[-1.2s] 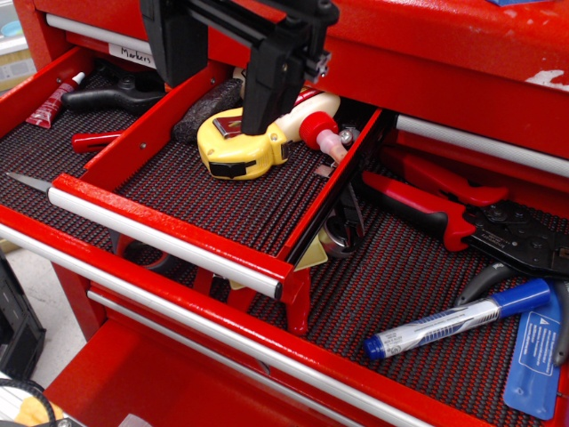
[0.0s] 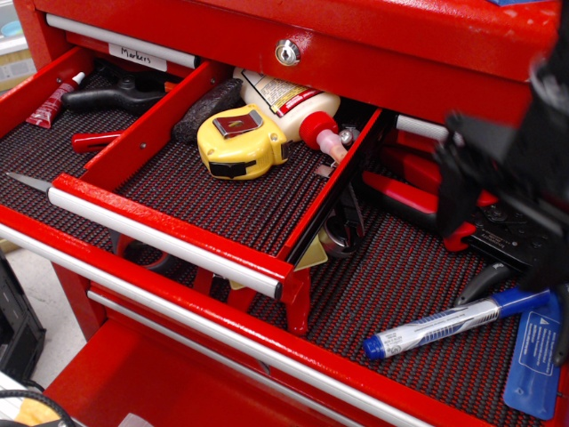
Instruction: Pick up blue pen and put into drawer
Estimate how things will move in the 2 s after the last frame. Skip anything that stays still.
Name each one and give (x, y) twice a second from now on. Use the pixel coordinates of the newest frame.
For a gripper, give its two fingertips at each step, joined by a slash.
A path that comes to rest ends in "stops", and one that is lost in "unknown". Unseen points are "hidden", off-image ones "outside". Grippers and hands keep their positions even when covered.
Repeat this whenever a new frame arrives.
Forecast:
blue and white marker pen: (459, 319) (459, 319) (466, 325) (466, 270) (381, 150)
black robot gripper: (447, 233)/(531, 289) (421, 303)/(493, 353) (426, 331)/(482, 366) (431, 278)/(479, 302) (356, 151)/(398, 173)

